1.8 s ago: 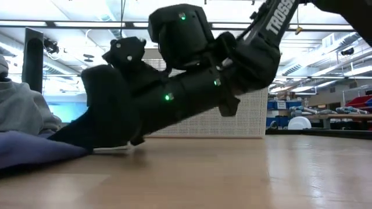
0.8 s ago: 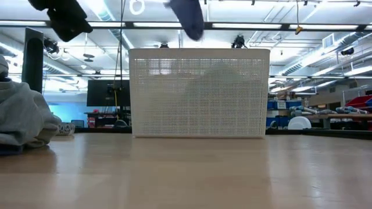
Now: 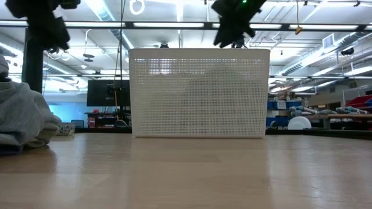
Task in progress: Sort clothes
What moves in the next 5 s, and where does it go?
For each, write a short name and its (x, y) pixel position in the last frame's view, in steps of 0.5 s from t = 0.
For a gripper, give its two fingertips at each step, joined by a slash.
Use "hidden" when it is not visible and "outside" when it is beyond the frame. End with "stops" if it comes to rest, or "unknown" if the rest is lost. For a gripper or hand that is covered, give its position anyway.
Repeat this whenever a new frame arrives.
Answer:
gray shirt: (21, 111) (21, 111) (23, 107) (35, 93) (84, 83) (184, 70) (190, 62) (197, 74) (201, 82) (202, 89) (202, 91)
purple sock with tag: (9, 149) (9, 149) (9, 149) (28, 148) (126, 140) hidden hidden hidden hidden hidden hidden
gray sock with tag: hidden hidden hidden hidden (78, 156) (174, 136) (184, 134) (179, 137) stops
robot's left gripper: (69, 48)/(63, 37) (29, 74)/(18, 65) (2, 112)/(1, 112) (57, 33)/(57, 33) outside outside outside outside (193, 1)/outside (179, 1)/outside outside
robot's right gripper: (213, 43)/(218, 45) (236, 38)/(240, 42) (261, 9)/(263, 17) (296, 69)/(296, 79) (265, 103)/(268, 110) (258, 106)/(260, 112) (257, 107)/(259, 112) (257, 107)/(259, 112) (258, 110)/(259, 114) stops

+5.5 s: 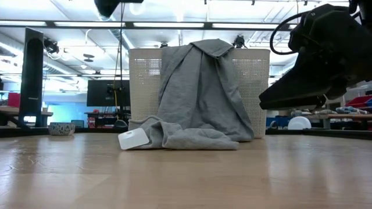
gray shirt: (202, 91) (202, 91) (194, 89) (171, 72) (163, 46) (177, 39) (191, 48) (185, 55) hidden hidden hidden
robot's left gripper: outside (120, 48)/(119, 39) (117, 57)/(116, 49) (117, 57)/(116, 49) (117, 57)/(116, 49) (115, 60)/(114, 53) (113, 68)/(112, 62) stops
robot's right gripper: (258, 101)/(259, 107) (238, 104)/(243, 105) (201, 112)/(206, 113) (143, 75)/(143, 75) outside outside (196, 27)/(196, 27) (196, 86)/(196, 86) (200, 110)/(201, 110) (196, 59)/(199, 60) (202, 43)/(207, 48)

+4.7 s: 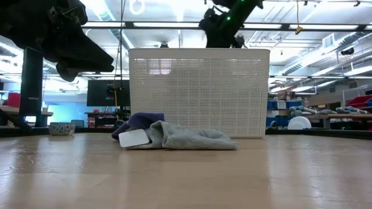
purple sock with tag: (139, 126) (139, 126) (139, 126) (139, 126) (139, 126) (153, 120) (172, 68) (178, 30) hidden hidden hidden
robot's left gripper: (113, 68)/(112, 61) (113, 68)/(112, 60) (112, 68)/(111, 60) (107, 84)/(104, 77) (121, 120)/(120, 122) (141, 118)/(141, 118) (166, 44)/(166, 44) (174, 5)/(174, 5) (159, 38)/(161, 36) (140, 20)/(141, 14) (111, 40)/(110, 32)
robot's right gripper: (203, 57)/(208, 59) (212, 50)/(217, 54) (227, 59)/(232, 62) (237, 5)/(240, 11) (277, 6)/(277, 15) (268, 54)/(269, 65) (246, 103)/(248, 111) (233, 111)/(236, 120) (236, 113)/(237, 122) (233, 112)/(234, 119) (183, 124)/(186, 124)

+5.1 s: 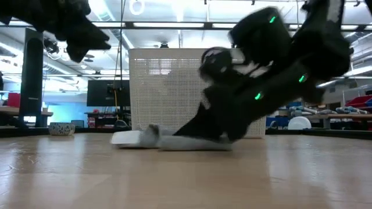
gray sock with tag: (172, 140) (168, 73) (175, 30) (203, 46) hidden hidden hidden hidden hidden hidden hidden
robot's left gripper: (110, 46)/(109, 38) (108, 48)/(106, 40) (109, 58)/(107, 51) (110, 66)/(109, 60) (112, 63)/(111, 56) (114, 64)/(113, 59) (113, 74)/(110, 69) (101, 69)/(98, 64) (96, 54)/(91, 47) (96, 48)/(91, 41) (96, 46)/(91, 38)
robot's right gripper: (171, 141)/(175, 139) (146, 58)/(146, 59) (181, 7)/(181, 8) (201, 50)/(202, 50) (208, 32)/(213, 37) (251, 23)/(250, 33) (259, 58)/(257, 68) (260, 60)/(258, 70) (260, 60)/(258, 70) (260, 59)/(256, 67) (271, 75)/(267, 83)

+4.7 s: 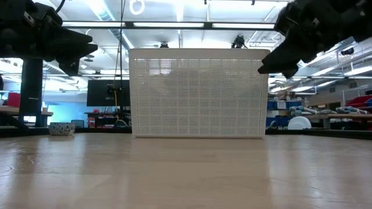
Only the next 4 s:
robot's right gripper: (261, 63)/(257, 70) (277, 78)/(273, 86) (289, 61)/(282, 70) (293, 56)/(287, 63) (281, 72)/(282, 75) (280, 68)/(282, 72) stops

